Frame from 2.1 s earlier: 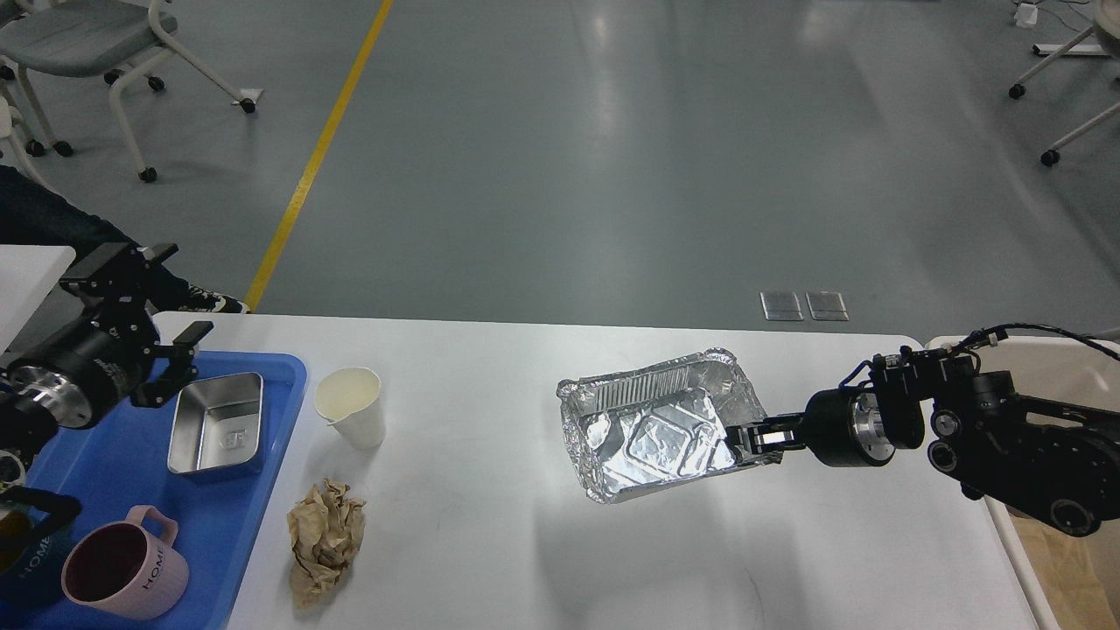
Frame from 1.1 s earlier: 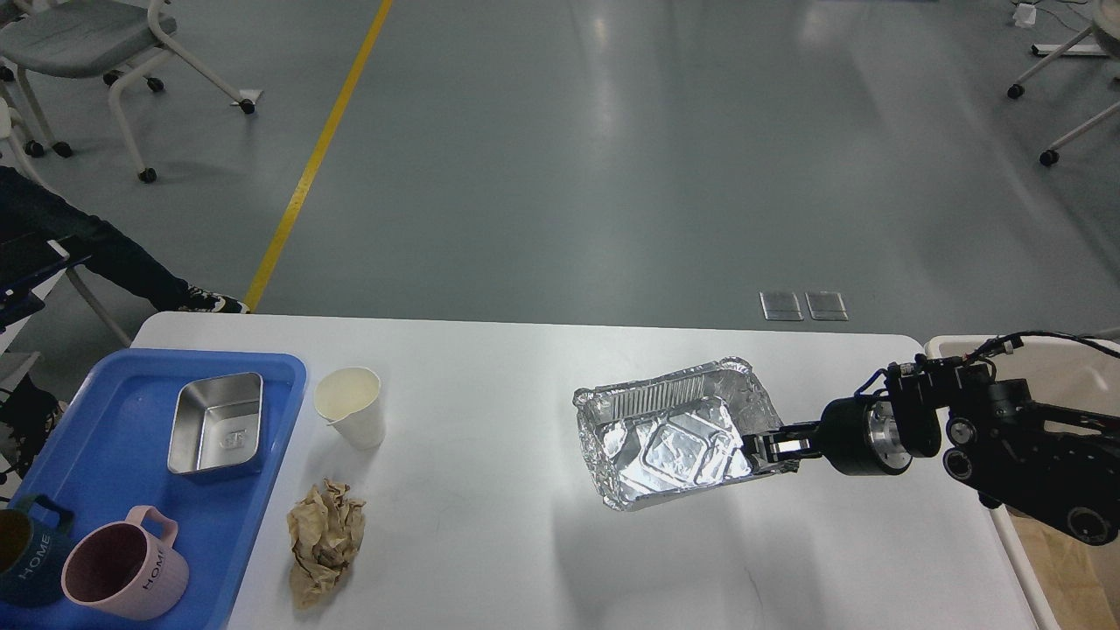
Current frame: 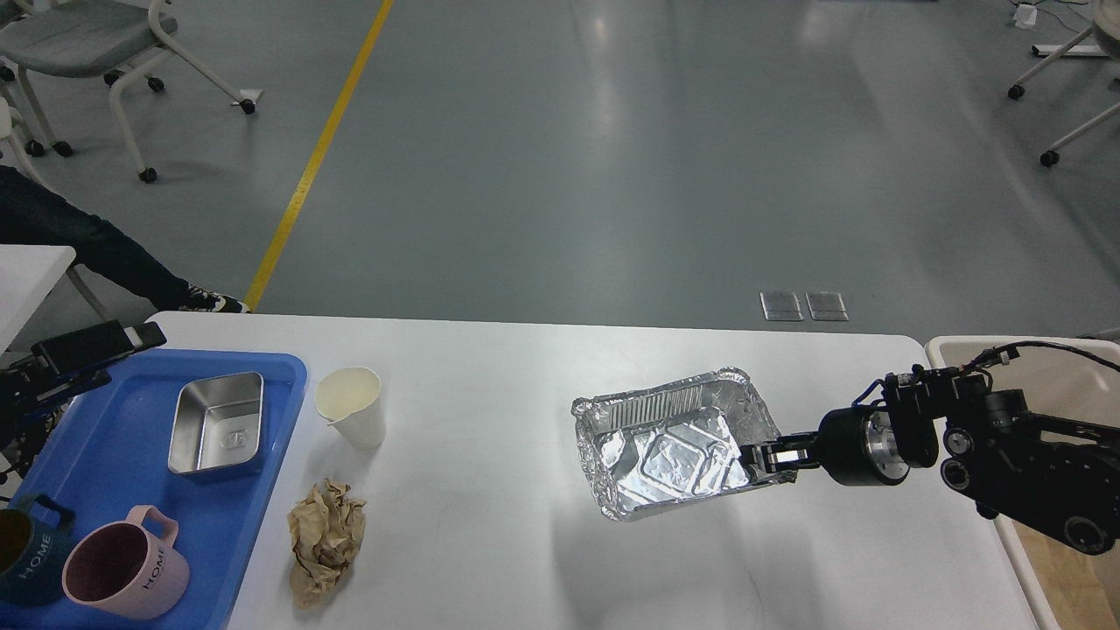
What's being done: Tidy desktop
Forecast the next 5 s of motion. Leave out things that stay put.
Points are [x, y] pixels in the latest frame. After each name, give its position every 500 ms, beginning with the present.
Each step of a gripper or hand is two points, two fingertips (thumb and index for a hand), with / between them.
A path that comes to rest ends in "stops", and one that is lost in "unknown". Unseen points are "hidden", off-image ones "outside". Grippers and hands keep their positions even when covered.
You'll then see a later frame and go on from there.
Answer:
white paper cup: [353, 406] [353, 406] [353, 406] [353, 406] [352, 409] [347, 423] [316, 390] [282, 354] [292, 316] [379, 278] [572, 333]
robot's left gripper: [155, 325]/[102, 363] [216, 345]/[174, 388] [307, 368]/[262, 401] [325, 386]/[280, 416] [341, 390]/[303, 413] [325, 412]/[324, 413] [332, 400]/[332, 400] [276, 357]/[276, 357] [218, 326]/[218, 326] [372, 265]/[372, 265] [590, 311]/[590, 311]

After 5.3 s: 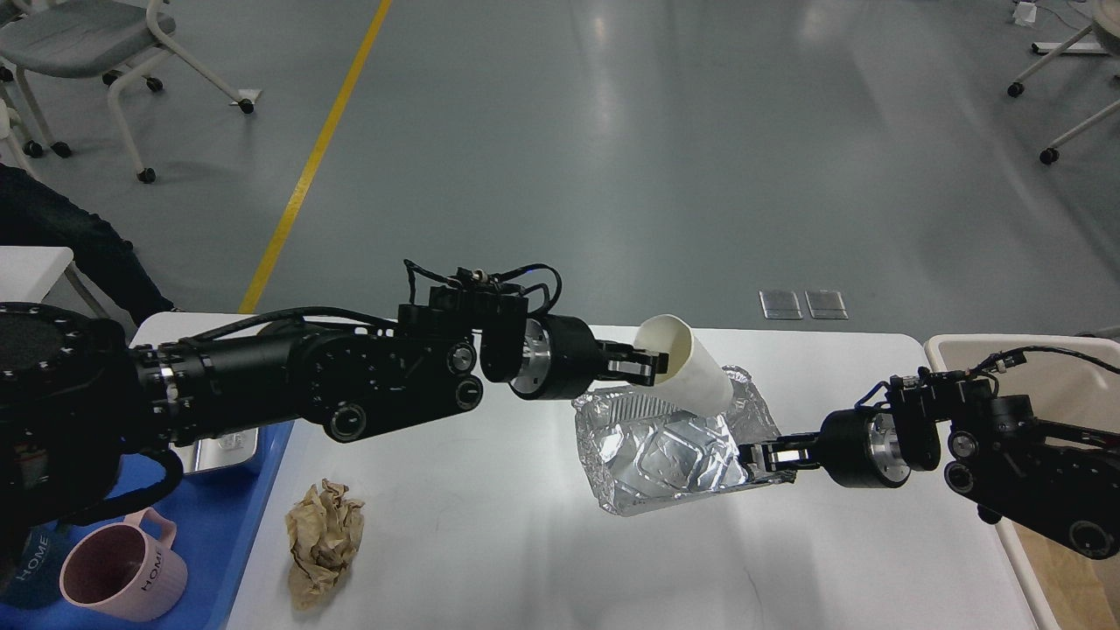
white paper cup: [684, 366] [701, 393] [696, 400] [715, 404] [742, 409] [740, 415] [725, 423] stops
robot's left gripper: [676, 360]/[676, 360] [682, 379]/[682, 379] [709, 381]/[672, 373] [734, 329]/[688, 330] [653, 267]/[610, 275] [411, 240]/[370, 256] [202, 285]/[147, 314] [92, 324]/[33, 363] [215, 377]/[164, 410] [302, 452]/[248, 478] [348, 481]/[294, 502]

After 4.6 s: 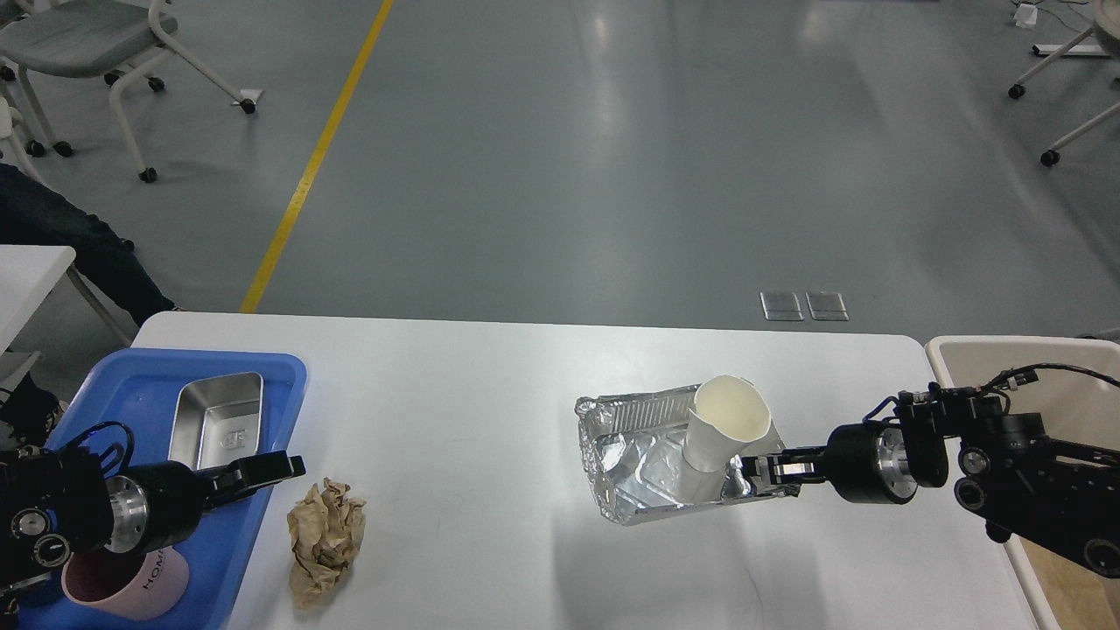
white paper cup: [725, 422] [725, 422] [725, 422] [724, 422] [721, 423] [722, 422] [723, 420] [721, 420] [719, 418] [721, 418] [743, 410]
crumpled brown paper: [325, 537] [331, 546] [351, 551] [348, 537] [317, 460] [310, 390] [313, 325] [508, 341] [638, 373] [637, 395] [651, 444]
robot's left gripper: [299, 457]/[244, 483] [358, 489]/[304, 509] [357, 525]/[341, 528] [347, 517]/[346, 517] [308, 434]/[306, 434] [227, 356]/[224, 356] [325, 290]/[322, 291] [518, 308]/[515, 308] [631, 342]/[627, 342] [634, 366]/[624, 365] [640, 385]/[595, 383]

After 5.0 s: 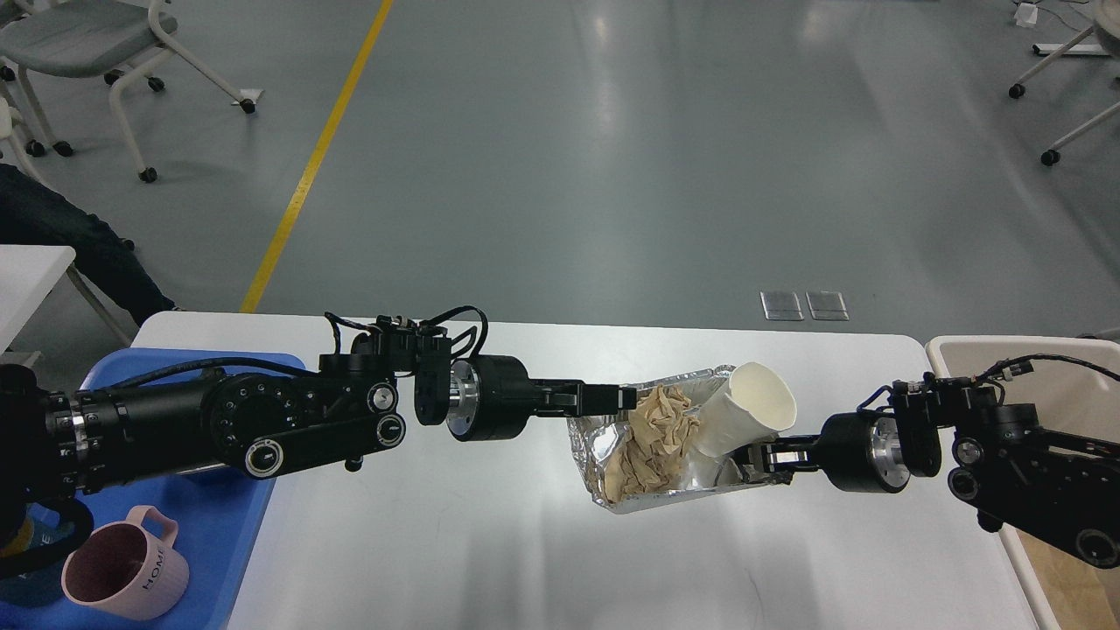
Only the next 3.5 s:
aluminum foil tray: [672, 439] [687, 431] [776, 395] [928, 386] [1036, 409] hidden hidden hidden
white paper cup: [744, 409] [763, 403] [854, 380] [1003, 389] hidden [1041, 513] [1047, 509] hidden
crumpled brown paper: [651, 445] [667, 435] [755, 394] [920, 383] [1039, 402] hidden hidden hidden
human hand on the left: outside outside outside outside outside [26, 207]/[35, 217] [35, 215]/[43, 224] [42, 234]/[49, 243]
human hand on the right: outside outside outside [4, 139]/[20, 138] [5, 127]/[30, 129] [37, 107]/[65, 110] [79, 99]/[103, 98] [95, 100]/[119, 100]
robot's left gripper: [640, 385]/[595, 384] [580, 251]/[538, 281] [398, 144]/[405, 208] [331, 164]/[354, 227] [318, 208]/[362, 265] [317, 218]/[364, 272] [293, 250]/[346, 299] [257, 274]/[316, 318]
robot's right gripper: [729, 449]/[729, 449] [735, 445]/[735, 445] [818, 416]/[818, 416] [985, 441]/[985, 441] outside outside [1076, 354]/[1053, 417] [985, 188]/[893, 214]

